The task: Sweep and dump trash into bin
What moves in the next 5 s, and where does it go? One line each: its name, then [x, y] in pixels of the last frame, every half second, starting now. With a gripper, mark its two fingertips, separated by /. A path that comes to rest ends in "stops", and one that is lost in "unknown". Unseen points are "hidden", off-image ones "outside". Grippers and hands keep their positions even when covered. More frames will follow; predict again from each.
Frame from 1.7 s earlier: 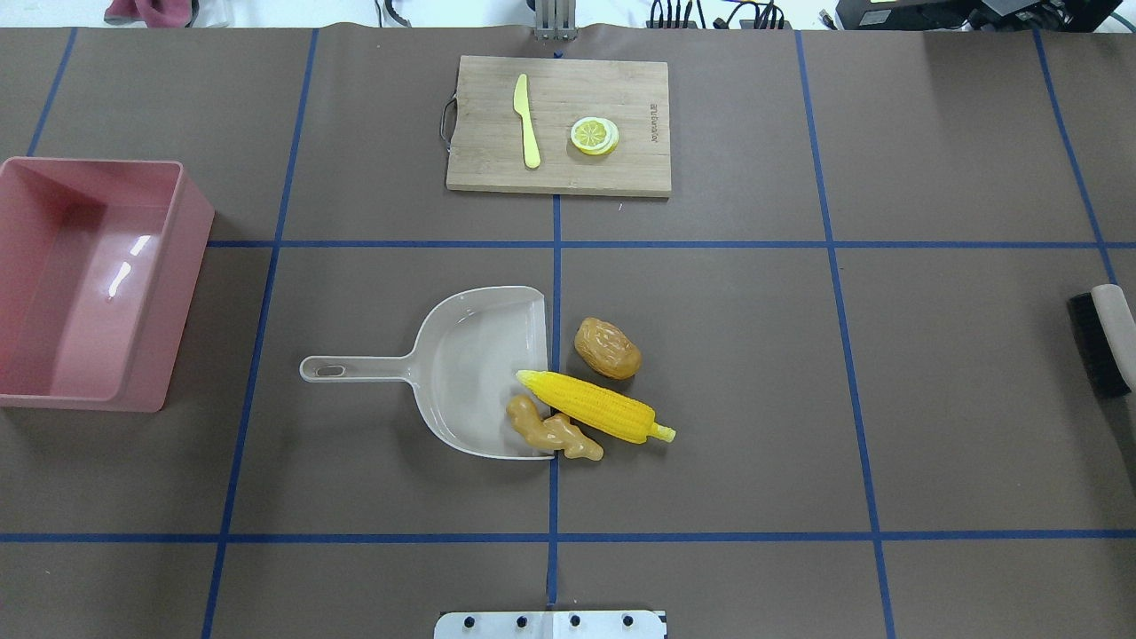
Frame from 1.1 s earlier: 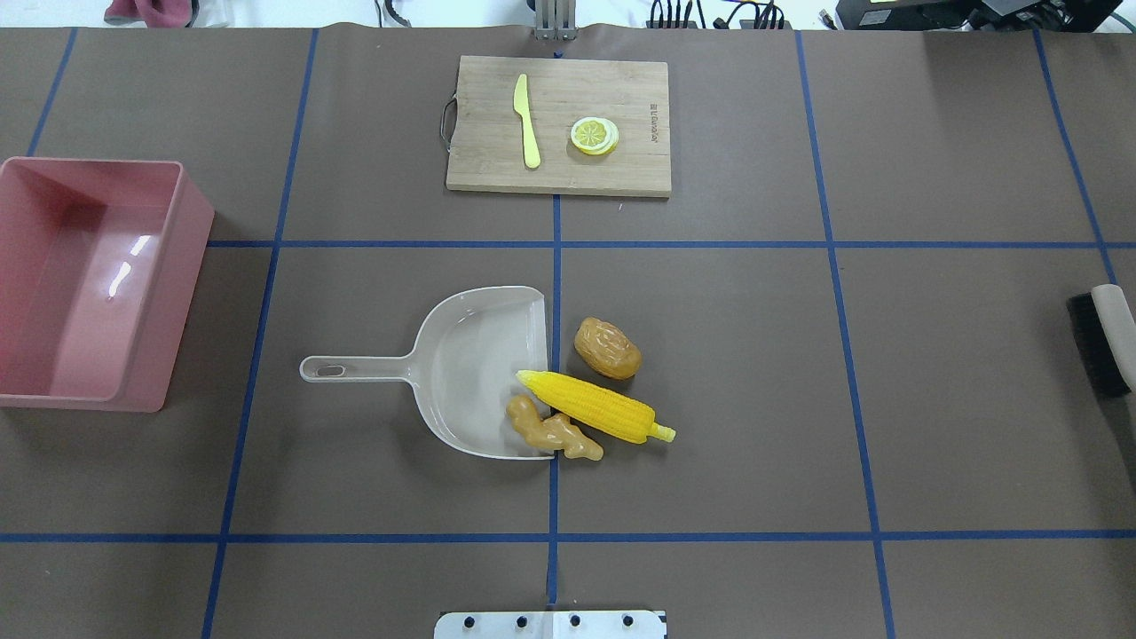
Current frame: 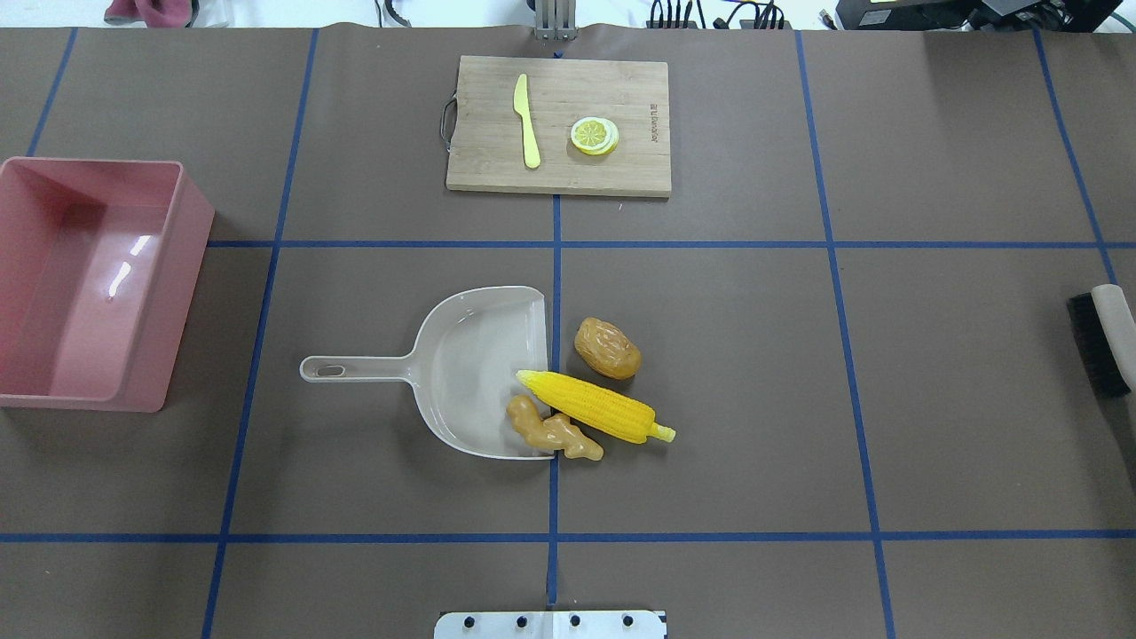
robot's left gripper: outside outside outside outside outside/[41, 263] [111, 212]/[150, 257] [146, 217]/[179, 266] [192, 239]/[209, 297] [215, 249]/[227, 312] [239, 259]/[245, 325] [262, 254]/[260, 325]
robot's right gripper: outside outside outside outside outside outside [1116, 355]/outside [1097, 389]/outside [1100, 440]/outside [1120, 457]/outside outside

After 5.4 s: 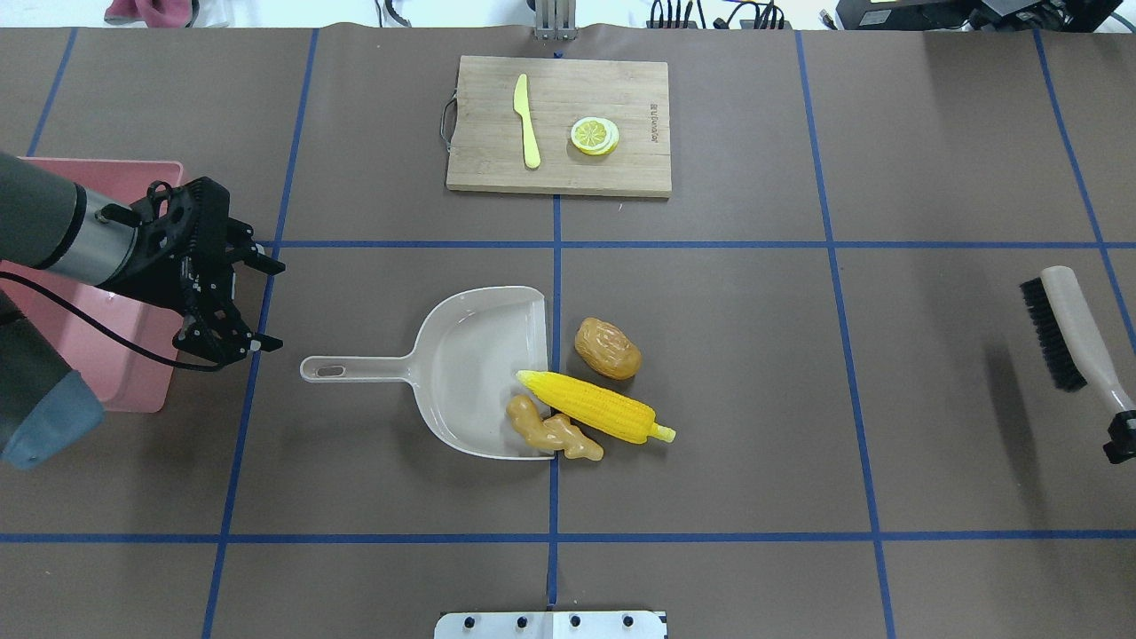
white brush with black bristles: [1086, 357] [904, 355] [766, 386] [712, 407] [696, 410] [663, 408] [611, 401] [561, 396] [530, 390] [539, 343] [678, 301]
yellow corn cob: [595, 406] [595, 406] [595, 406] [595, 406] [595, 406] [582, 401] [555, 388] [508, 387] [481, 400] stops
brown potato: [607, 348] [607, 348] [607, 348] [607, 348] [607, 348] [595, 344] [570, 337] [522, 326] [494, 325] [480, 332] [479, 332]
tan ginger root: [552, 430] [552, 430] [552, 430] [552, 430] [552, 430] [546, 431] [534, 434] [487, 433] [468, 430] stops
robot's left gripper: [285, 274]/[281, 344] [321, 304]/[318, 372] [362, 335]/[362, 399] [384, 349]/[386, 412] [399, 353]/[401, 416] stops
robot's right gripper: [1104, 457]/[1125, 456] [908, 453]/[931, 451] [759, 484]/[781, 482] [710, 503]/[732, 501] [687, 505]/[708, 503] [628, 494]/[649, 493] [578, 490]/[599, 490] [527, 486]/[548, 486] [496, 489]/[518, 489] [509, 450]/[531, 452] [648, 393]/[670, 396]

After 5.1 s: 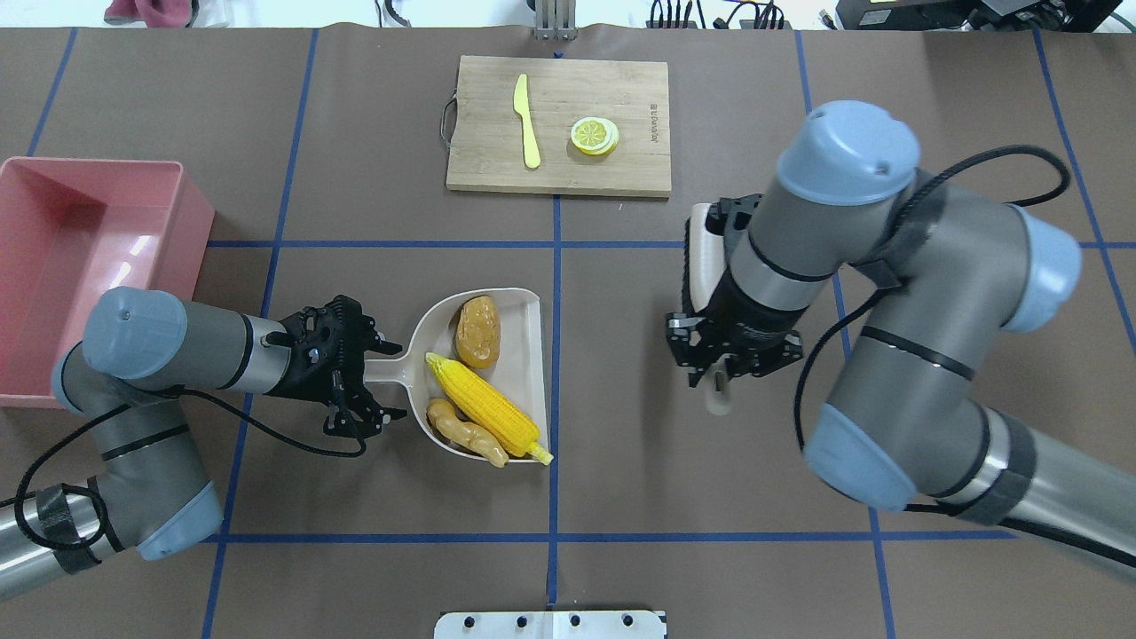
white dustpan: [451, 375] [448, 374] [446, 371] [446, 369] [440, 362] [418, 335] [366, 290] [284, 248] [138, 238] [23, 233] [7, 241]
white brush with black bristles: [705, 293] [841, 286] [981, 298] [1054, 321] [1087, 345] [1102, 360] stops
yellow corn cob: [486, 406] [486, 406] [487, 403] [488, 401] [482, 394] [458, 367] [411, 323] [330, 286] [184, 279] [61, 277] [20, 291]
brown potato: [479, 332] [475, 331] [471, 328] [472, 327] [466, 318] [443, 288] [394, 244] [310, 208] [165, 203] [53, 199] hidden
tan ginger root: [465, 433] [466, 432] [468, 429] [469, 428] [462, 421] [436, 398] [389, 357] [308, 320] [159, 313] [44, 307] hidden
robot's left gripper: [403, 353]/[406, 414] [407, 365]/[409, 404] [410, 372]/[411, 397] [410, 373]/[411, 396] [406, 370]/[407, 393] [369, 328]/[370, 354] [286, 271]/[288, 297] [174, 245]/[178, 270] [29, 239]/[34, 265] outside outside
robot's right gripper: [686, 385]/[708, 388] [858, 373]/[879, 374] [994, 384]/[1016, 384] [1075, 418]/[1095, 417] [1113, 444]/[1131, 443] [1119, 450]/outside [1118, 451]/outside [1107, 447]/outside [1117, 406]/outside outside outside

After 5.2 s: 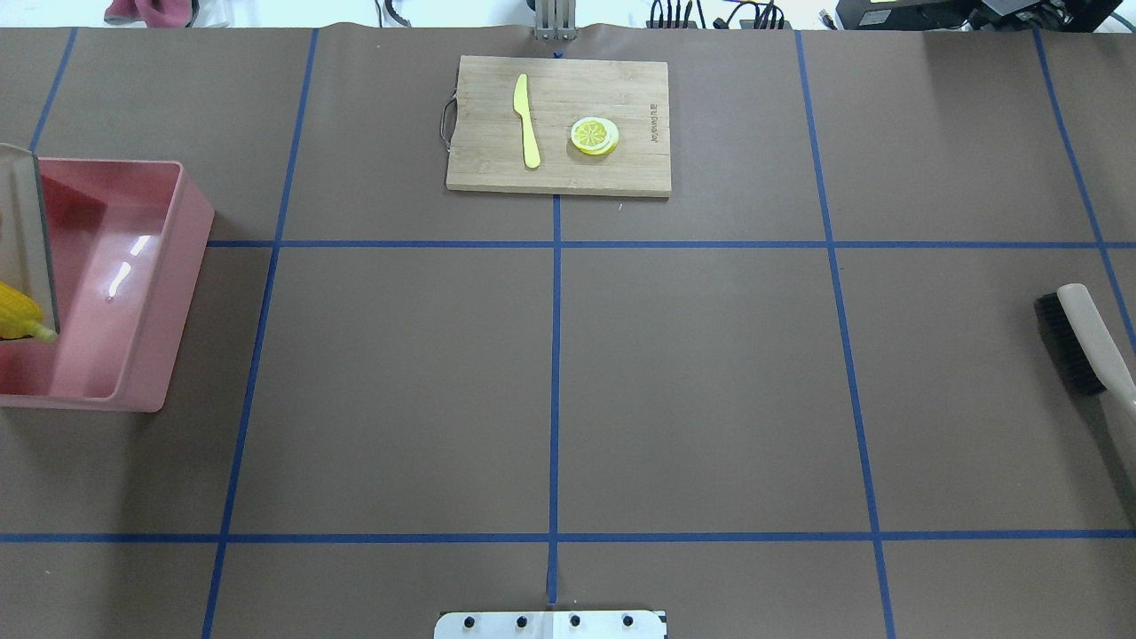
white dustpan: [0, 245] [0, 220] [0, 188] [0, 165] [0, 159] [78, 186] [182, 223] [286, 260] [359, 303] [416, 348] [449, 375]
yellow corn cob: [0, 298] [0, 284] [89, 309] [114, 316] stops
brown potato: hidden [80, 272] [129, 270] [144, 270] stops
robot's left gripper: outside outside outside outside outside outside [68, 174]/[67, 201] [248, 246]/[246, 270] [350, 309]/[348, 332] [393, 346]/[391, 370] [411, 368]/[409, 391]

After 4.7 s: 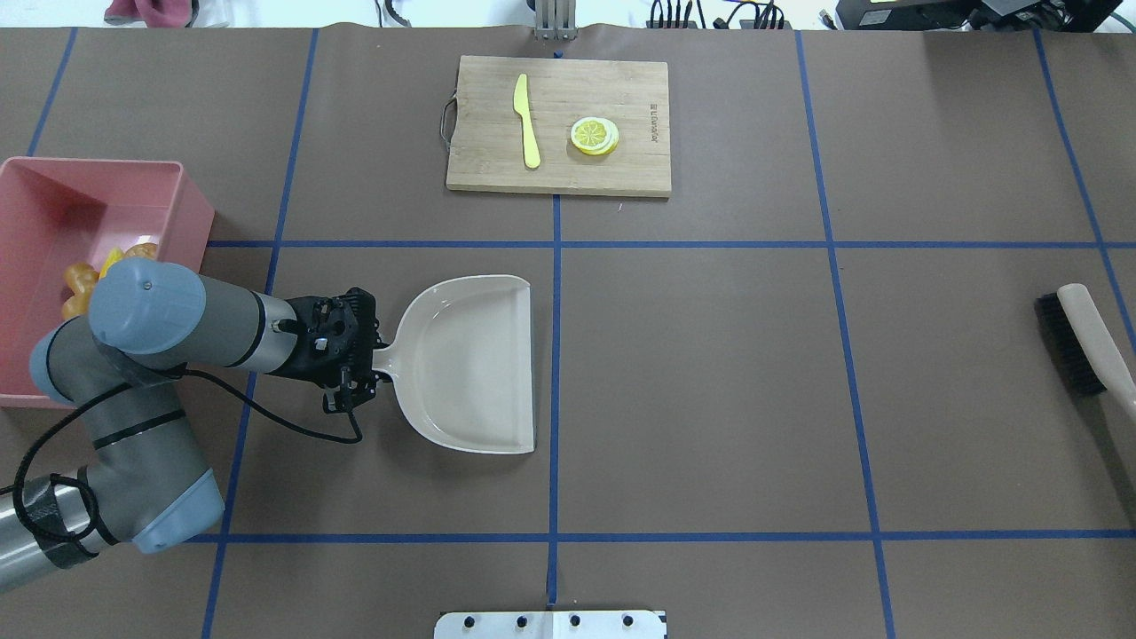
white dustpan: [435, 364] [453, 379] [453, 383] [449, 380] stops
robot's left gripper: [399, 355]/[398, 379] [415, 369]/[413, 393] [414, 368]/[411, 392] [409, 366]/[406, 390] [398, 363]/[394, 398] [363, 299]/[359, 368] [234, 176]/[249, 247] [64, 150]/[103, 212] outside outside outside

